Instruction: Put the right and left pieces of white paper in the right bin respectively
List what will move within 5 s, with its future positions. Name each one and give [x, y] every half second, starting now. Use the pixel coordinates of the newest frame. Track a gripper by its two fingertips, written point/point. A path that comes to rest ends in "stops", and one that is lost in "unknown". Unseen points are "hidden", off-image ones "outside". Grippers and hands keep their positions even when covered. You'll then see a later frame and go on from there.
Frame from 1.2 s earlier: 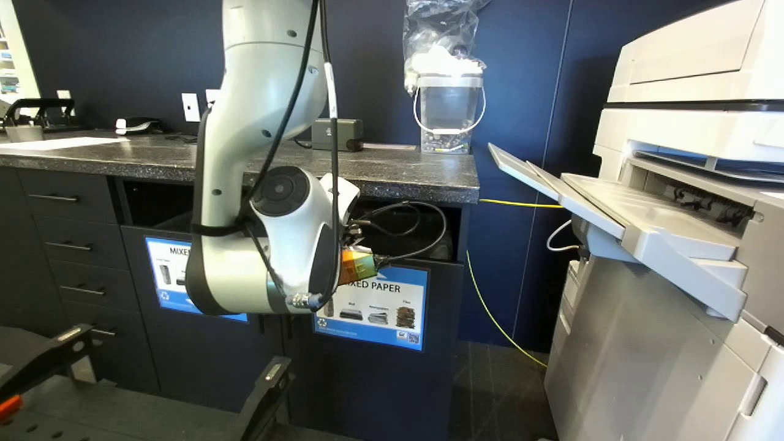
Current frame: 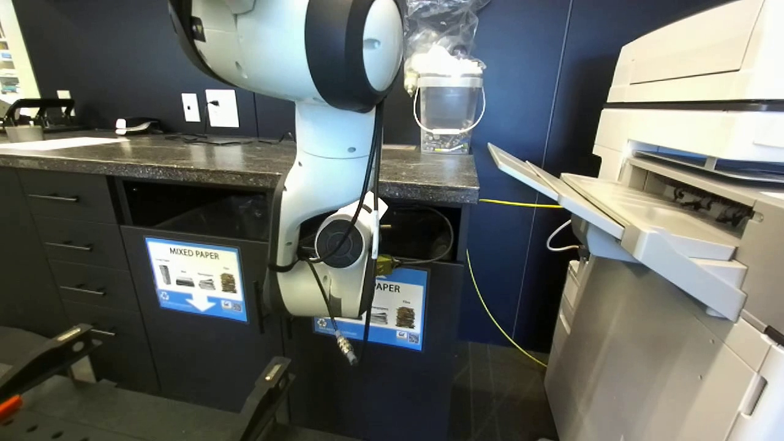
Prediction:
gripper: [355, 222]/[352, 222] [354, 217]/[350, 217] [364, 217]/[341, 219] [370, 229]/[336, 230] [376, 240]/[343, 237] [374, 240]/[339, 240] [372, 222]/[336, 228] [365, 235]/[325, 244] [348, 225]/[302, 237] [343, 199]/[293, 208] [358, 207]/[305, 217]

